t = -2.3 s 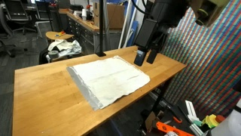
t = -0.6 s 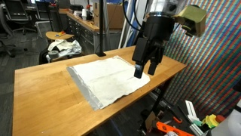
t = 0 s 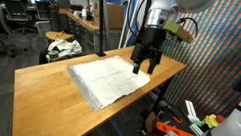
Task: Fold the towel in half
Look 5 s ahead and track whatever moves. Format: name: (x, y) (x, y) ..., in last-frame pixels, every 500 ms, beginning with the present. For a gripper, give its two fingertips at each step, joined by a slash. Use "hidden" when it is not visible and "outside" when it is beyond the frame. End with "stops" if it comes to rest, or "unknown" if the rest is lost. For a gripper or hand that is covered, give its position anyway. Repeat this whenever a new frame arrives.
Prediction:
gripper: (149, 73)/(136, 74) (152, 65)/(140, 62) (151, 67)/(140, 63) (150, 68)/(140, 64) (153, 69)/(142, 67) (153, 70)/(143, 68) (149, 71)/(140, 68) (146, 73)/(138, 70) (147, 77)/(139, 73) (142, 80)/(135, 74) (138, 78)/(132, 71)

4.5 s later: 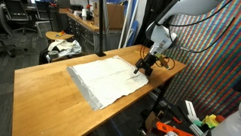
white towel: (110, 80) (109, 80) (109, 79) (109, 80) (110, 80) (110, 80) (109, 80) (108, 80) (105, 81) (103, 81) (102, 82)
gripper: (142, 80)/(135, 74) (138, 78)/(132, 71) (141, 78)/(135, 74) (146, 80)/(141, 80) (145, 81)/(144, 80) (145, 79)/(144, 78) (143, 73)/(142, 73) (138, 75)/(137, 75) (127, 79)/(126, 80) (120, 84)/(119, 85) (114, 87)/(113, 88)

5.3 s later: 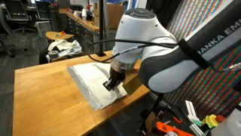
gripper: (113, 89)/(111, 90) (107, 93)/(105, 94) (99, 88)/(98, 89) (103, 87)/(101, 88) (109, 98)/(107, 99) (111, 104)/(101, 112) (105, 94)/(89, 99) (125, 66)/(112, 65) (137, 52)/(127, 48) (128, 59)/(117, 56) (121, 62)/(110, 60)

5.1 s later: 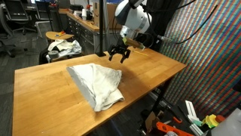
gripper: (121, 63)/(111, 61) (122, 68)/(111, 66) (123, 69)/(113, 67) (130, 71)/(120, 70) (140, 75)/(131, 71) (137, 85)/(128, 80) (129, 91)/(120, 87) (127, 97)/(117, 95) (126, 102)/(115, 99) (123, 101)/(111, 96) (121, 96)/(110, 89)

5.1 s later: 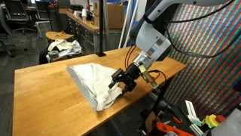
gripper: (121, 96)/(110, 89) (123, 95)/(113, 89) (122, 97)/(116, 94) (122, 97)/(121, 96) (127, 95)/(126, 95) (129, 92)/(124, 90) (130, 70)/(120, 70) (124, 63)/(113, 63) (121, 65)/(110, 65) (124, 69)/(113, 69) (120, 71)/(113, 70)

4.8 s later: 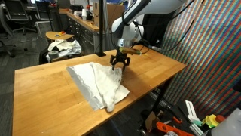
gripper: (123, 71)/(114, 70) (117, 71)/(113, 70) (115, 70)/(114, 69) (118, 70)/(111, 68) (120, 70)/(110, 67) (120, 72)/(109, 69) (117, 70)/(107, 65) (115, 70)/(110, 68) (114, 68)/(114, 68) (118, 64)/(117, 64) (114, 65)/(113, 65)

